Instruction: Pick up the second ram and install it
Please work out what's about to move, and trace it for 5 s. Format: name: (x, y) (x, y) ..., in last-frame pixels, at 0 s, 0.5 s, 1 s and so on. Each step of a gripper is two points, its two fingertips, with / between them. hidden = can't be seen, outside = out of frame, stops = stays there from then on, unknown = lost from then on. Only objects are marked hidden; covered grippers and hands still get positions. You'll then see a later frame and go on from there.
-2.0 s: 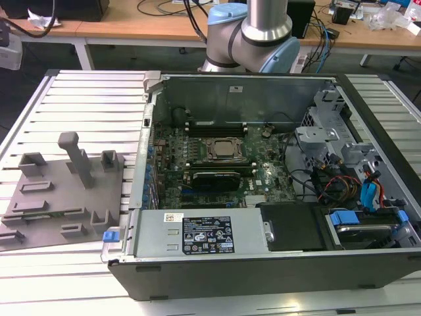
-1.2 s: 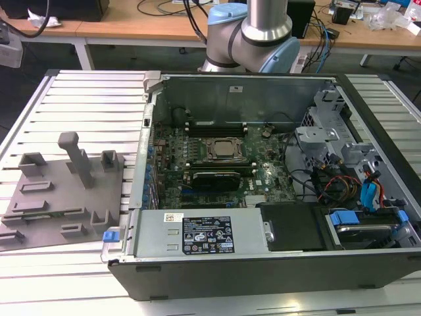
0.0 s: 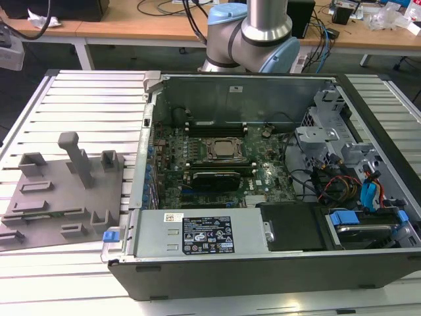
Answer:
gripper: outside outside outside outside outside outside outside (0, 166)/outside (2, 168)/outside (3, 169)/outside (4, 170)/outside

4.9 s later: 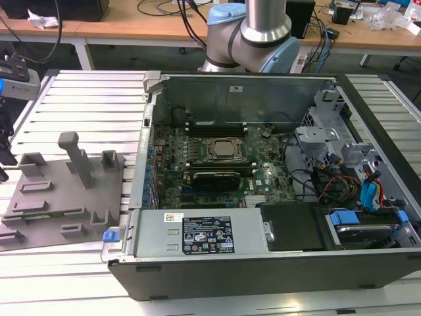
gripper: (4, 170)/outside (6, 172)/outside (7, 173)/outside (8, 175)/(0, 188) (9, 176)/(1, 190) (10, 177)/(2, 190) (11, 178)/(3, 192) (13, 180)/(5, 193) (14, 181)/(6, 194) (15, 182)/(8, 196) (16, 184)/(9, 197)

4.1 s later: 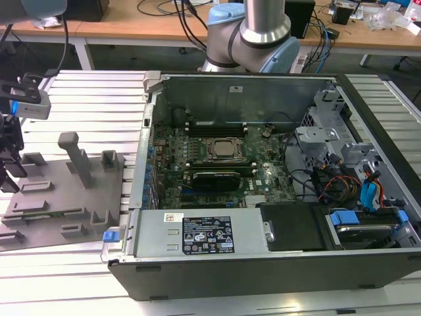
gripper: (14, 181)/(7, 195) (15, 183)/(8, 196) (16, 184)/(9, 197) (17, 185)/(10, 198) (18, 186)/(11, 199) (19, 187)/(12, 200) (20, 188)/(14, 202) (21, 190)/(15, 203) (23, 191)/(16, 204) (24, 192)/(17, 206) (26, 195)/(19, 208)

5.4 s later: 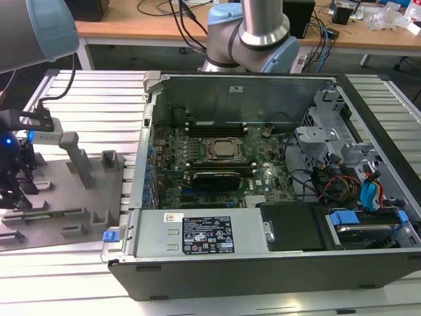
gripper: (27, 198)/(21, 211) (31, 204)/(25, 217) (38, 209)/(33, 222) (40, 210)/(35, 223) (40, 210)/(36, 223) (39, 216)/(38, 218) (39, 216)/(38, 218) (39, 216)/(38, 218) (39, 216)/(38, 218) (37, 214)/(36, 216) (35, 212)/(35, 214)

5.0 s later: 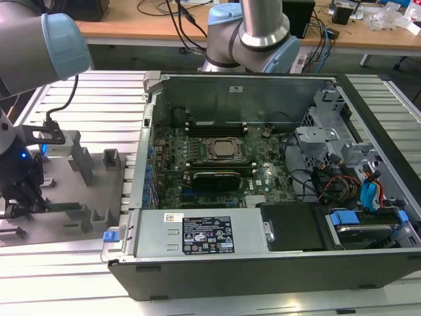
green RAM stick: (39, 209) (38, 208) (37, 207) (36, 206) (35, 205) (33, 203) (32, 201) (31, 200) (29, 197) (27, 195) (25, 193)
gripper: (35, 212)/(35, 214) (34, 211)/(33, 213) (33, 210)/(32, 212) (32, 209)/(31, 211) (31, 207)/(30, 209) (30, 206)/(29, 208) (28, 204)/(27, 207) (27, 203)/(26, 205) (25, 200)/(24, 202) (22, 198)/(22, 200) (20, 196)/(19, 198)

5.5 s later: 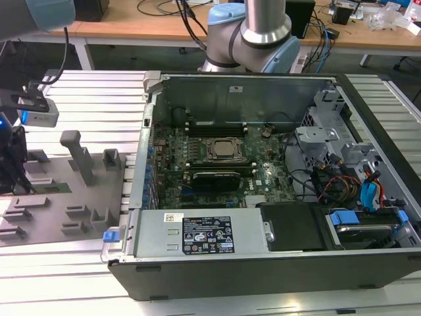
green RAM stick: (23, 190) (18, 183) (15, 180) (14, 178) (12, 176) (10, 173) (8, 170) (6, 167) (4, 164) (2, 162) (1, 159)
gripper: (19, 194)/(18, 196) (16, 191)/(15, 193) (9, 183)/(8, 186) (8, 182)/(7, 184) (7, 180)/(6, 183) (3, 176)/(2, 179) (1, 174)/outside outside outside outside outside

